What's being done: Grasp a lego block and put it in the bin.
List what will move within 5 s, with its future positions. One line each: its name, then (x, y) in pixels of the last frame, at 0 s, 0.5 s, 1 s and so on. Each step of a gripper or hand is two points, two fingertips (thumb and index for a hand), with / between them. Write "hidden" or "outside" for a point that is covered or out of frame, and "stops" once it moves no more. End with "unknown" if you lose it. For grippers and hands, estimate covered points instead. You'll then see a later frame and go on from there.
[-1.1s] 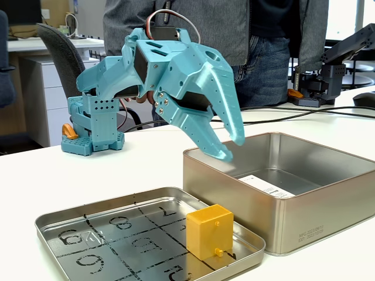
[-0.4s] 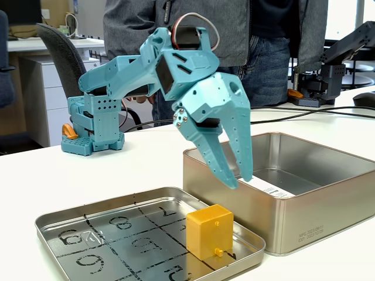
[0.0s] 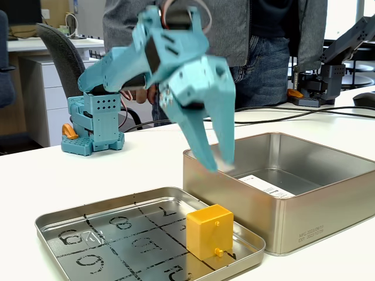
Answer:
yellow lego block: (210, 232) (210, 232) (210, 232) (208, 227) (206, 222) (238, 152) (275, 143) (285, 174) (285, 186) stops
teal robot gripper: (213, 170)/(229, 163) (185, 180)/(230, 163) (180, 221)/(227, 214) (185, 219)/(223, 219) (190, 218)/(218, 223) (226, 159)/(253, 154) (264, 154)/(291, 144) (263, 176)/(300, 166) (246, 176)/(299, 160) (216, 124)/(229, 105) (224, 163)/(237, 148)
human hand: (151, 104)/(140, 103) (151, 104)/(140, 103) (150, 104)/(139, 103) outside outside (151, 105)/(141, 105) (152, 106)/(141, 105) (152, 106)/(141, 105) (152, 106)/(141, 105) (161, 102)/(148, 101) (335, 13)/(319, 21)

